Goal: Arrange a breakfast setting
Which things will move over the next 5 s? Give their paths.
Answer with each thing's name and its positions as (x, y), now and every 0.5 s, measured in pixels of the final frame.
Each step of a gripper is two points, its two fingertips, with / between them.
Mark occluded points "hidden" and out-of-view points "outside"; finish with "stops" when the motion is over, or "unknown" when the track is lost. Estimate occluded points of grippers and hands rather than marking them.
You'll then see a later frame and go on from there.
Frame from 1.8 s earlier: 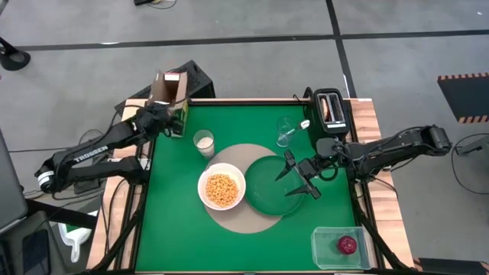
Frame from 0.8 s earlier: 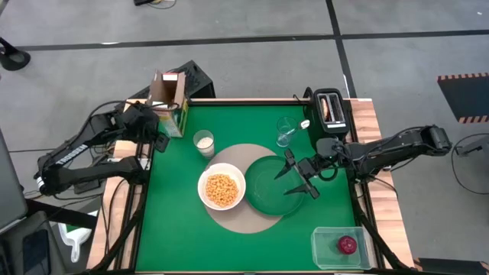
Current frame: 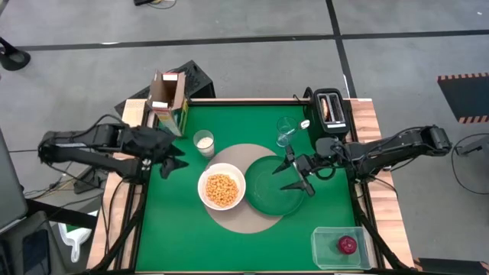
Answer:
robot's left gripper: (186, 155)/(189, 164) (209, 175)/(210, 189) (237, 180)/(238, 195) (244, 169)/(244, 183) (239, 166)/(239, 180) stops
robot's right gripper: (279, 188)/(272, 173) (280, 193)/(273, 178) (288, 185)/(283, 170) (305, 137)/(310, 126) (319, 105)/(330, 99) (321, 102)/(332, 98) (323, 102)/(328, 100) (322, 104)/(328, 102) (321, 106)/(327, 104) stops

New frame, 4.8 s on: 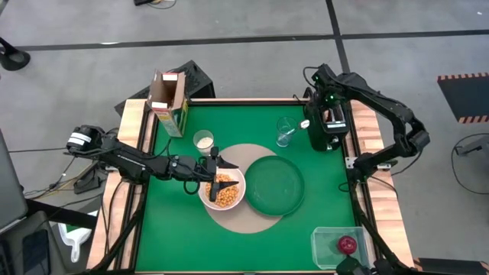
bagel half: (325, 112) (327, 108) (329, 103) (330, 102) (317, 110) (293, 134) (287, 153) (280, 172) (272, 180) (270, 182) (270, 184)
robot's right gripper: (324, 107)/(326, 106) (327, 101)/(330, 100) (330, 92)/(333, 91) (333, 92)/(335, 91) (321, 104)/(323, 103) (296, 128)/(297, 126) (281, 150)/(281, 147) (281, 165)/(281, 162) (274, 174)/(274, 171) (269, 179)/(270, 176) (270, 178)/(271, 176)

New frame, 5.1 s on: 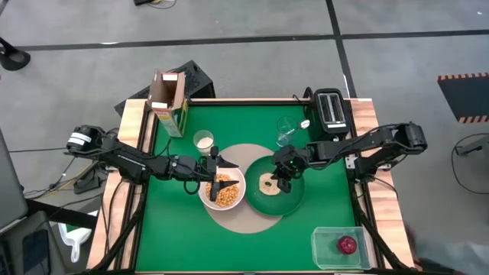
robot's left gripper: (239, 167)/(239, 181) (239, 167)/(239, 181) (239, 168)/(239, 182) (239, 179)/(237, 194) (233, 198)/(230, 213) (236, 209)/(232, 225) (232, 216)/(228, 231) stops
robot's right gripper: (270, 178)/(271, 176) (273, 179)/(275, 172) (272, 182)/(273, 174) (267, 194)/(266, 186) (269, 205)/(268, 197) (280, 227)/(279, 218) (290, 231)/(289, 222) (297, 224)/(297, 215) (293, 219)/(293, 210) (297, 216)/(300, 202) (298, 217)/(302, 199)

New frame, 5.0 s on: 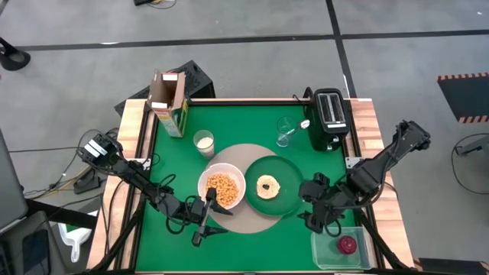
robot's right gripper: (298, 217)/(302, 199) (311, 213)/(320, 194) (321, 248)/(328, 227) (340, 248)/(355, 233) (342, 250)/(357, 235) (343, 252)/(359, 237) (341, 252)/(355, 236) (340, 255)/(353, 238) (342, 255)/(353, 240) (342, 256)/(351, 243) (336, 250)/(344, 236)

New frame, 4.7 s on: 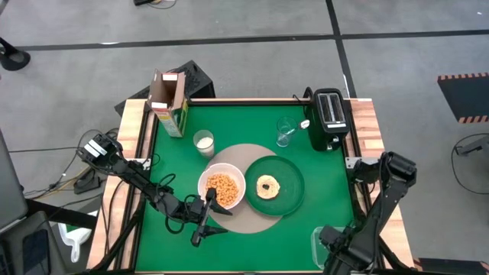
red apple: hidden hidden hidden hidden hidden hidden (263, 163) (254, 154) (249, 151) (244, 149) (244, 150)
robot's right gripper: (340, 253)/(349, 239) (331, 249)/(339, 234) (319, 241)/(325, 225) (303, 226)/(309, 210) (290, 206)/(295, 191) (276, 188)/(280, 173) (266, 172)/(271, 159) (254, 161)/(260, 148) (245, 151)/(251, 139) (246, 153)/(251, 141) (248, 158)/(252, 146)

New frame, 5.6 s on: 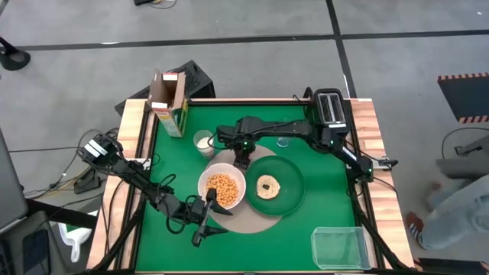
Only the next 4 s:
robot's left gripper: (232, 216)/(228, 231) (232, 216)/(228, 231) (232, 216)/(228, 231) (232, 216)/(228, 231) (232, 216)/(228, 231) (233, 214)/(229, 229) (233, 212)/(230, 227) (233, 210)/(230, 225) (244, 199)/(244, 214)
robot's right gripper: (244, 161)/(250, 146) (245, 159)/(250, 144) (248, 153)/(253, 137) (257, 160)/(262, 142) (268, 175)/(272, 154) (286, 173)/(291, 153) (308, 156)/(317, 140) (315, 155)/(326, 141) (311, 156)/(321, 141)

